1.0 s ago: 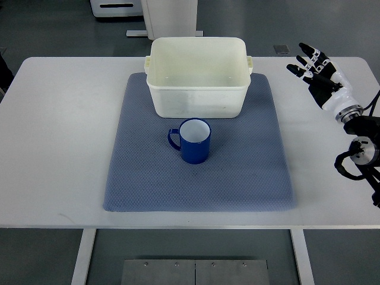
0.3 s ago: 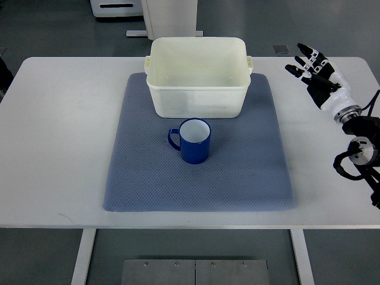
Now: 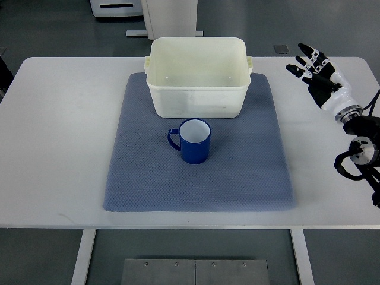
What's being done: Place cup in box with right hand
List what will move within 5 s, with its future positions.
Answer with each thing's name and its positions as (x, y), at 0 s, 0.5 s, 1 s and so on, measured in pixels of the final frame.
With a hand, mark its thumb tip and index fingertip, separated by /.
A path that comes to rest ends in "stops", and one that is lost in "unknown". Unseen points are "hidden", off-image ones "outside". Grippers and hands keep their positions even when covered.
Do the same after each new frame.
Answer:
right robot hand: (287, 66)/(299, 44) (287, 67)/(299, 44) (283, 67)/(295, 44) (275, 62)/(286, 38) (261, 60)/(270, 32) (224, 92)/(223, 44) (210, 124)/(202, 73) (201, 142)/(193, 92) (195, 148)/(193, 101) (190, 147)/(192, 105) (187, 147)/(192, 107)

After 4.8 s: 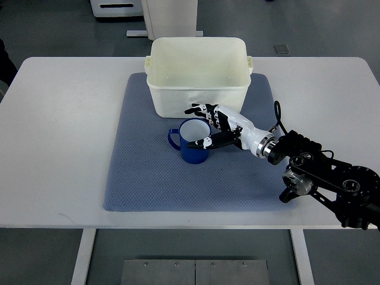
blue mug: (193, 141) (193, 141) (193, 142) (189, 143) (200, 114) (216, 67) (220, 49) (221, 51) (219, 60) (211, 70) (182, 85)
right robot hand: (188, 145)/(192, 105) (187, 150)/(191, 110) (186, 154)/(192, 118) (182, 154)/(189, 121) (194, 123)/(205, 89) (208, 74)/(223, 40) (209, 52)/(228, 24) (209, 53)/(230, 29) (208, 57)/(222, 31) (208, 59)/(214, 30) (218, 52)/(227, 21)

